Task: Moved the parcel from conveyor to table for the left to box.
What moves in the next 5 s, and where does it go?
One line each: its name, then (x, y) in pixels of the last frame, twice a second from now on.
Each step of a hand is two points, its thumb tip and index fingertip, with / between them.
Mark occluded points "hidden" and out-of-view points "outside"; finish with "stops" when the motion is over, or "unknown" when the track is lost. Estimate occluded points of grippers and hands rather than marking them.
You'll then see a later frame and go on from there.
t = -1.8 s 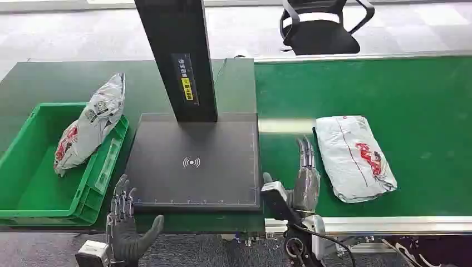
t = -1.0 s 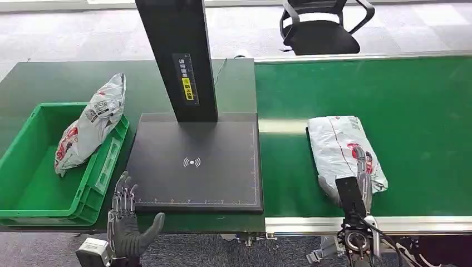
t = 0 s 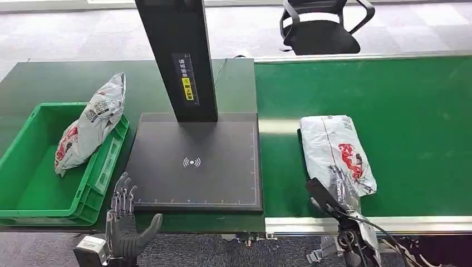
white poly mailer parcel with red and black print: (336, 157) (330, 154) (325, 156) (346, 141) (278, 124) (210, 164) (206, 166) (209, 156) stops
left robot hand: (159, 215)/(126, 173) (159, 216)/(126, 174) (157, 216)/(125, 174) (157, 215)/(122, 175) (158, 213)/(123, 174) (159, 212)/(123, 173) (156, 212)/(120, 174) (156, 211)/(118, 175) (194, 183)/(163, 139) (241, 179)/(236, 135) (255, 186)/(257, 150)
right robot hand: (313, 197)/(330, 167) (313, 186)/(322, 170) (313, 182)/(319, 169) (354, 163)/(367, 154) (290, 159)/(298, 137) (237, 155)/(243, 136) (238, 146)/(253, 121) (259, 141)/(293, 111) (264, 143)/(303, 113) (268, 145)/(305, 116) (270, 146)/(307, 118)

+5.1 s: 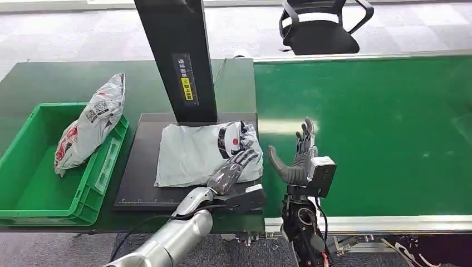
white poly mailer parcel with red and black print: (209, 155) (203, 153) (202, 152) (204, 148) (204, 149) (203, 148) (203, 148) (203, 148) (185, 128) (168, 107) (150, 86)
white poly mailer parcel with red logo: hidden hidden (471, 103) (471, 109) (470, 115) (469, 121) (469, 127) (468, 131) (467, 134) (466, 136) (465, 139)
left robot hand: (256, 187)/(258, 153) (249, 172)/(244, 146) (242, 168)/(241, 155) (239, 168)/(236, 162) (239, 173)/(239, 163) (231, 153)/(226, 132) (226, 144)/(219, 123) (223, 143)/(217, 128) (191, 124)/(183, 107) (159, 105)/(149, 87) (128, 86)/(116, 67)
right robot hand: (271, 147)/(308, 119) (268, 148)/(305, 118) (266, 147)/(301, 117) (267, 145)/(302, 113) (268, 146)/(302, 114) (269, 150)/(304, 118) (270, 152)/(305, 119) (270, 153)/(305, 119) (274, 157)/(308, 124) (277, 161)/(311, 128) (281, 165)/(314, 133)

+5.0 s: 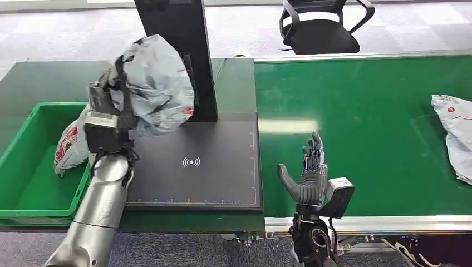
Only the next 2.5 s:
white poly mailer parcel with red and black print: (150, 86) (4, 75) (49, 116) (49, 127) (50, 138) (51, 148)
white poly mailer parcel with red logo: (465, 139) (462, 139) (459, 139) (457, 140) (454, 140) (451, 141)
left robot hand: (128, 86)/(116, 67) outside (31, 103)/(18, 95) (70, 126)/(44, 106) (109, 150)/(71, 118) (141, 168)/(92, 127)
right robot hand: (281, 165)/(314, 133) (288, 172)/(323, 139) stops

